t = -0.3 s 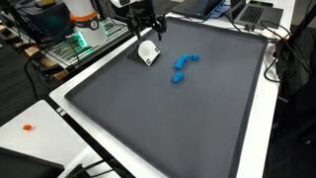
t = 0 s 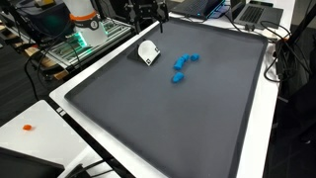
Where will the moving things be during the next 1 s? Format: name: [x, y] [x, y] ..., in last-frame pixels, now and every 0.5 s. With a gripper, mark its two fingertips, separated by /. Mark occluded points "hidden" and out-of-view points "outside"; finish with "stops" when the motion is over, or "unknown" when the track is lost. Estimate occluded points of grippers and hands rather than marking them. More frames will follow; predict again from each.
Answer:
gripper: [139, 34]/[161, 32] [148, 28]/[170, 22] [162, 27]/[177, 18]

